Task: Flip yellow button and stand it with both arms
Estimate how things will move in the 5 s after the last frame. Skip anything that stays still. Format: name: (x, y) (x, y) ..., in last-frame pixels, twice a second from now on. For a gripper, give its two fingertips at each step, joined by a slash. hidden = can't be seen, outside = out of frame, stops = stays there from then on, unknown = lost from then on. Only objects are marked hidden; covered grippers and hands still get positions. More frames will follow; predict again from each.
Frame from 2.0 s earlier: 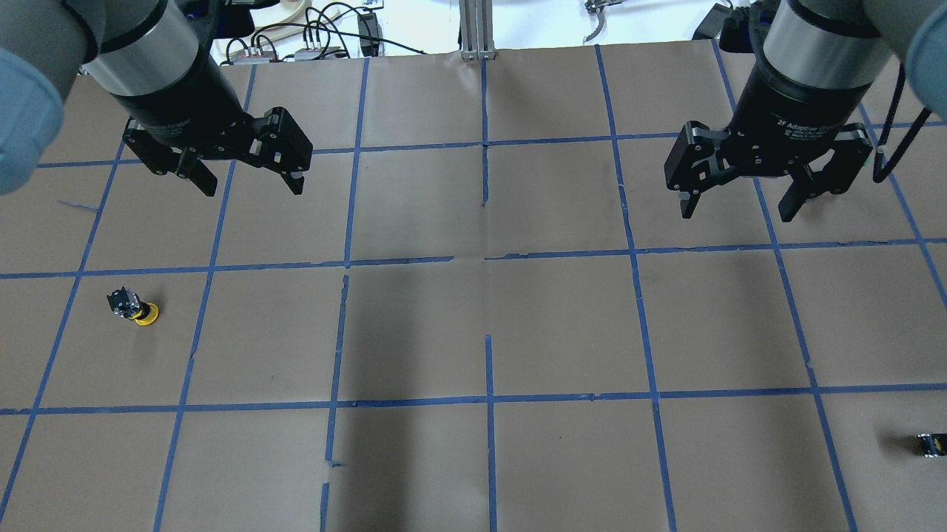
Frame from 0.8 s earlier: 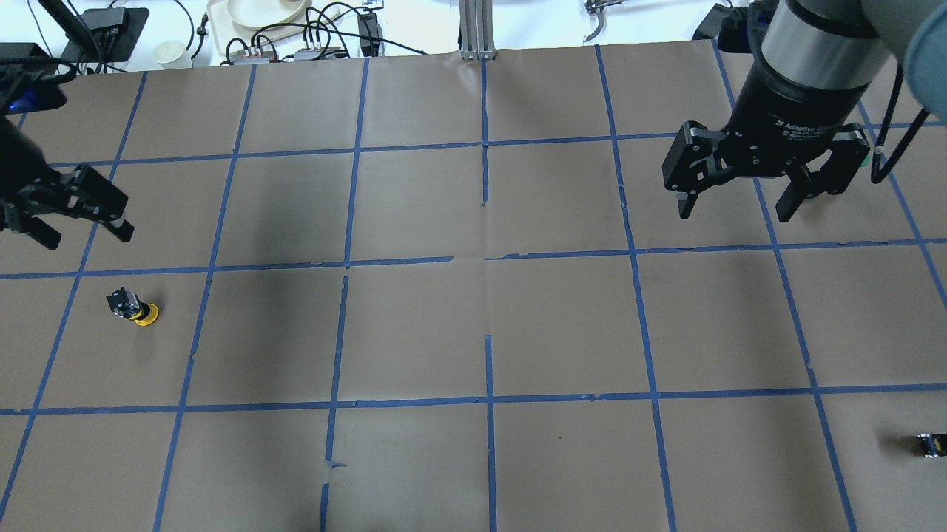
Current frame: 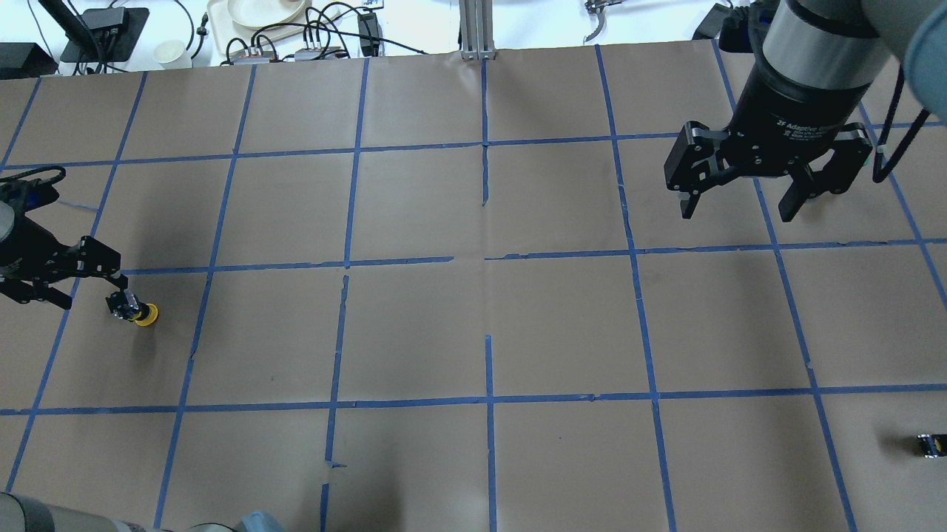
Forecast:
yellow push button: (133, 307) (133, 307) (140, 305) (203, 290) (337, 242) (455, 192) (510, 153) (560, 115) (580, 100) (586, 96) (588, 95)
robot's left gripper: (70, 303)/(122, 284) (99, 306)/(144, 284) (119, 303)/(138, 293) (178, 288)/(191, 275) (317, 243)/(324, 224) (438, 197)/(439, 173) (528, 163)/(527, 132) (550, 127)/(546, 94) (558, 116)/(554, 82) stops
robot's right gripper: (690, 208)/(781, 210) (690, 208)/(782, 211) (690, 208)/(782, 211) (681, 201)/(772, 206) (636, 185)/(720, 210) (631, 127)/(697, 183) (622, 87)/(670, 161) (605, 76)/(644, 156) (597, 67)/(631, 152) stops

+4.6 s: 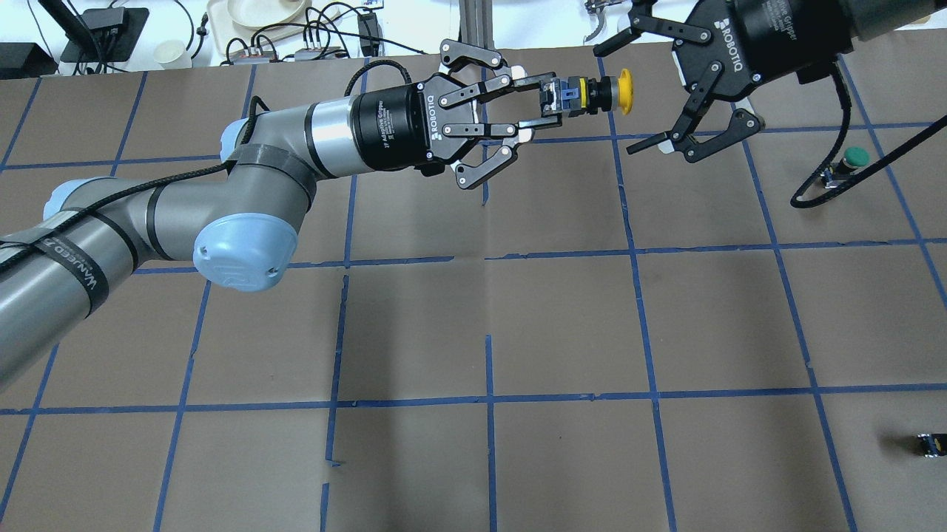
yellow push button: (587, 95) (588, 95) (589, 95) (589, 94) (588, 93) (616, 85) (681, 104) (754, 169) (810, 208) (866, 248) (900, 265)
robot's left gripper: (564, 115)/(560, 80) (564, 113)/(561, 78) (565, 112)/(561, 77) (565, 112)/(561, 77) (562, 123)/(557, 66) (552, 144)/(552, 45) (529, 128)/(544, 39) (478, 150)/(516, 82) (360, 187)/(427, 168) (294, 141)/(367, 145) (259, 146)/(334, 150)
robot's right gripper: (597, 53)/(627, 143) (596, 64)/(625, 149) (594, 77)/(615, 138) (595, 75)/(611, 122) (596, 74)/(610, 117) (615, 65)/(629, 107) (691, 72)/(709, 109) (759, 160)/(790, 171) (806, 207)/(832, 196) (863, 240)/(878, 222) (915, 257)/(922, 233)

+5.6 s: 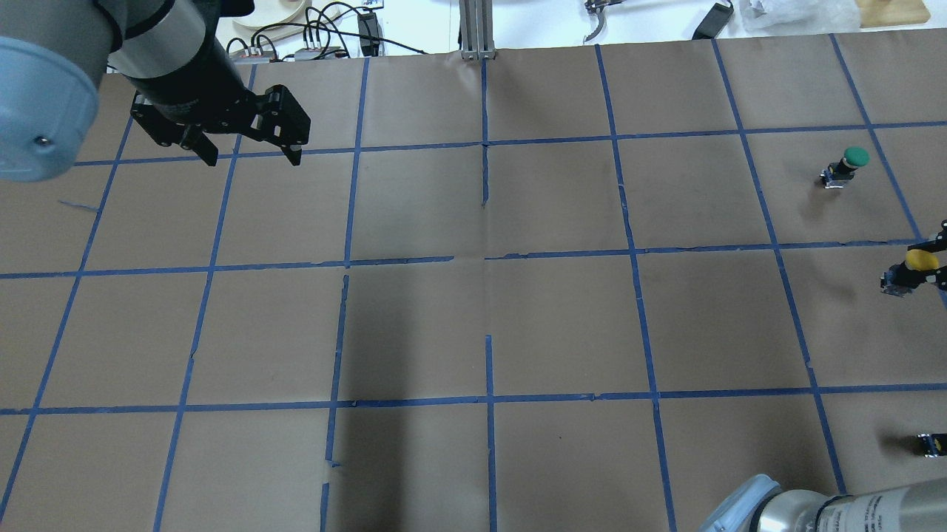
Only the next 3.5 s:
yellow push button: (909, 273) (901, 281) (893, 287) stops
robot's right gripper: (917, 269)/(919, 245) (910, 278)/(911, 254) (899, 282)/(899, 258) (908, 294)/(909, 245) (930, 292)/(941, 242) (931, 266)/outside (845, 215)/(911, 206) (714, 223)/(799, 229)

